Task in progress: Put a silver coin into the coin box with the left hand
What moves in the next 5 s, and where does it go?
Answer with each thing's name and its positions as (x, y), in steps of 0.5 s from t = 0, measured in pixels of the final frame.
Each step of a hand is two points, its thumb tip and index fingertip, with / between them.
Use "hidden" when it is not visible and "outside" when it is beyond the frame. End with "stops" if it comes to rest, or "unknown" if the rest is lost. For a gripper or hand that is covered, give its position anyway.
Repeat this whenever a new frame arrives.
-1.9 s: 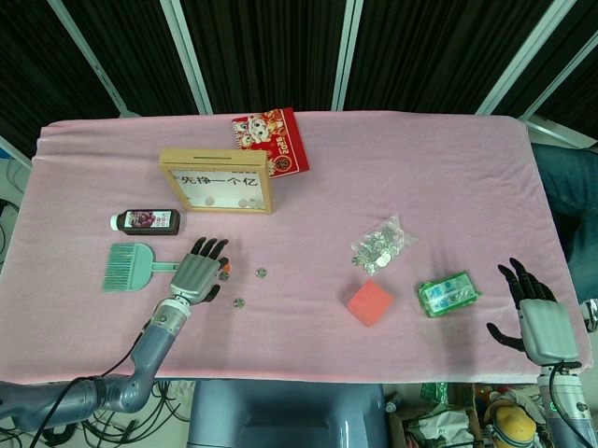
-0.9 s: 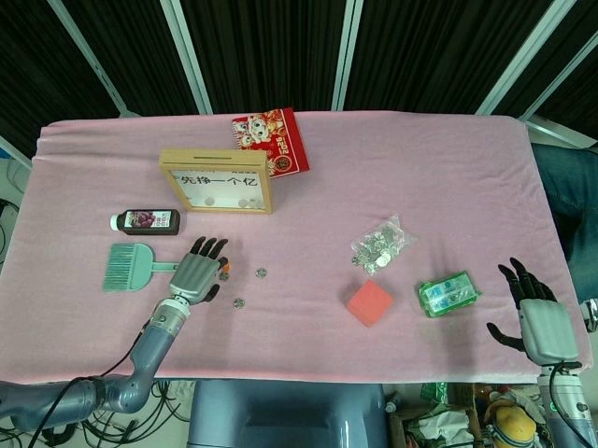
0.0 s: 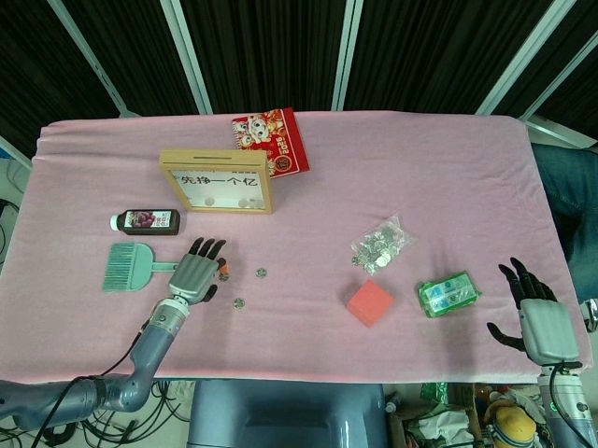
left hand: (215, 287)/(224, 273) (216, 286)/(224, 273) (217, 285)/(225, 273) (219, 284)/(225, 273) (220, 284)/(226, 273) (221, 283)/(226, 273) (221, 282)/(227, 273) (221, 281)/(227, 273) (221, 279)/(228, 271) (223, 275)/(229, 268) (225, 272)/(229, 267)

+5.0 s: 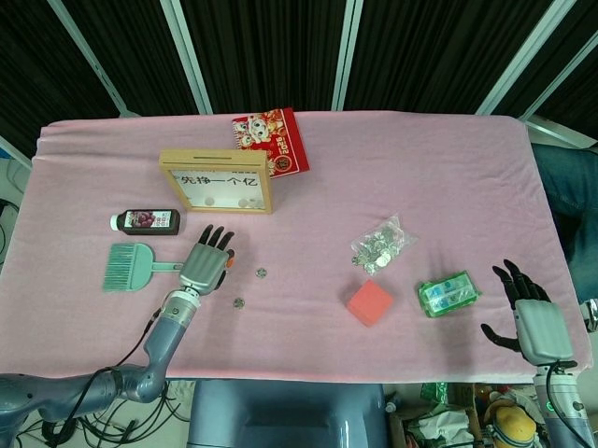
silver coin: hidden hidden (225, 272) (223, 270) (210, 264) (169, 219) (169, 163) (194, 142) (200, 148) (203, 152) (205, 154)
left hand: (225, 272)/(229, 267) (224, 273)/(227, 269) (224, 272)/(226, 270) (221, 270)/(224, 268) (208, 264)/(211, 262) (165, 220)/(169, 216) (164, 164)/(167, 160) (191, 140)/(194, 136) (197, 147)/(200, 144) (200, 151)/(203, 148) (202, 152)/(205, 149)

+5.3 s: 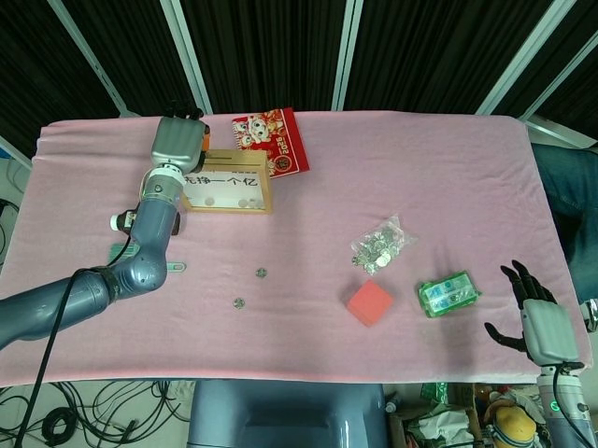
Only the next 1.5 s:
silver coin: (206, 155) hidden (206, 202) (206, 202)
left hand: (204, 153)/(206, 149) (206, 157)/(211, 144) (197, 153)/(206, 103) (114, 222)/(112, 159)

